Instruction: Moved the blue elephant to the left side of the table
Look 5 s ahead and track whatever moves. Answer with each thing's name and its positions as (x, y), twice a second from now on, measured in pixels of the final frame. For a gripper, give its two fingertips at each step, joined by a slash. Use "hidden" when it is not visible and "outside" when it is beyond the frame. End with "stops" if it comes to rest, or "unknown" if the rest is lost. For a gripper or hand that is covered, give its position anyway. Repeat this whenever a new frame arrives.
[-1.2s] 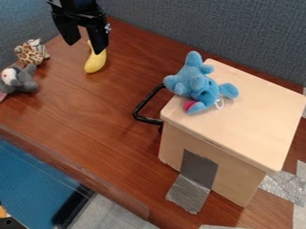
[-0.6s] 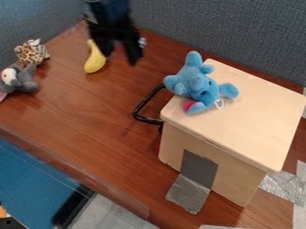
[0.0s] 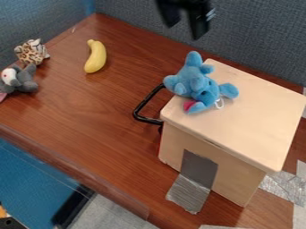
blue plush elephant: (198, 84) (198, 84) (198, 84) (197, 85) (197, 86) (197, 86) (202, 86) (178, 80) (132, 69) (98, 89) (83, 104)
black robot gripper: (173, 25)/(198, 38) (206, 17)/(232, 32) (209, 25)/(235, 40) (199, 42)/(225, 58) (190, 60)/(214, 77) (185, 75)/(208, 92) (198, 80)/(216, 94) (177, 74)/(193, 87) (134, 61)/(149, 72) (98, 82)/(112, 92) (80, 98)/(93, 107)

